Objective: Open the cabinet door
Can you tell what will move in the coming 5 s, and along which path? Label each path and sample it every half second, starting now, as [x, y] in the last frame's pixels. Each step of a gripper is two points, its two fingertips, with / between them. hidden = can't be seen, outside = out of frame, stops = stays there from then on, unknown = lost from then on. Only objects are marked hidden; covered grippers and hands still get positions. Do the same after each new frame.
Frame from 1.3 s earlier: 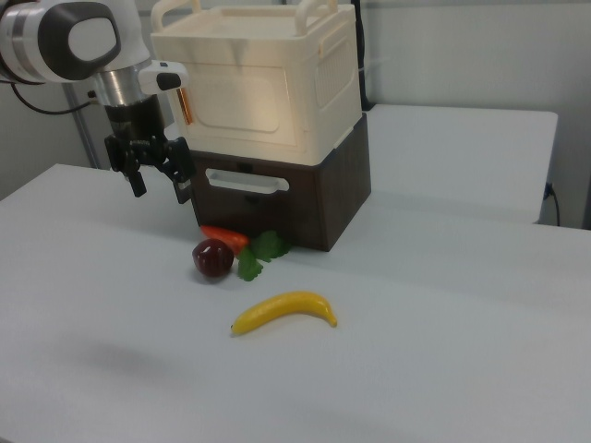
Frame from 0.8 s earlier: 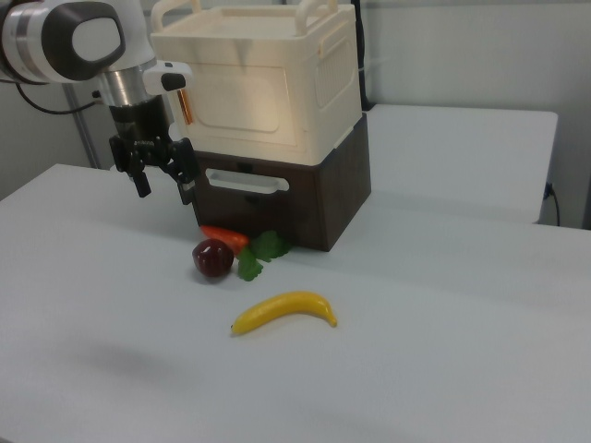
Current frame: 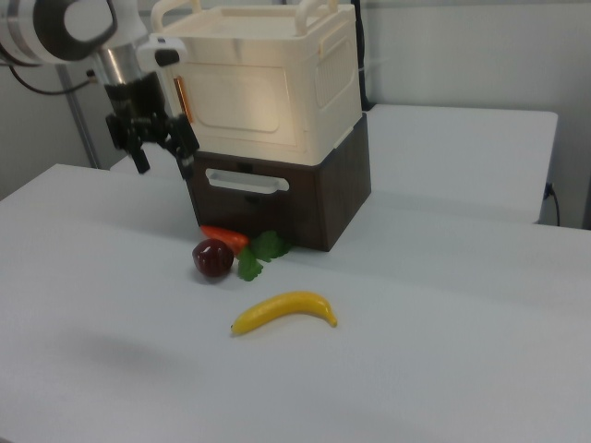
cream cabinet door with copper handle: [234, 102] [234, 102] [234, 102] [234, 102] [234, 102] [234, 102] [233, 103] [230, 105] [228, 108] [225, 111] [223, 114]
gripper: [188, 177]/[148, 172] [174, 117]/[133, 116] [170, 91]/[132, 91] [192, 95]/[158, 96] [199, 100]/[179, 100] [185, 98]/[178, 98] [184, 97]/[179, 97] [177, 102]/[172, 102] [172, 118]/[160, 119] [147, 122]/[122, 121] [142, 77]/[107, 76]

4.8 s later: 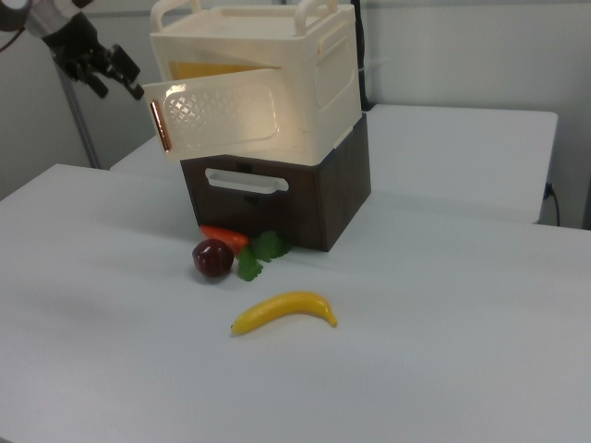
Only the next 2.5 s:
cream cabinet door with copper handle: [223, 113] [223, 115] [227, 123] [231, 131] [243, 136] [257, 139]
gripper: [140, 95]/[108, 94] [155, 70]/[120, 68] [164, 89]/[129, 89] [164, 119]/[128, 122] [167, 157]/[129, 159] [184, 200]/[146, 194]

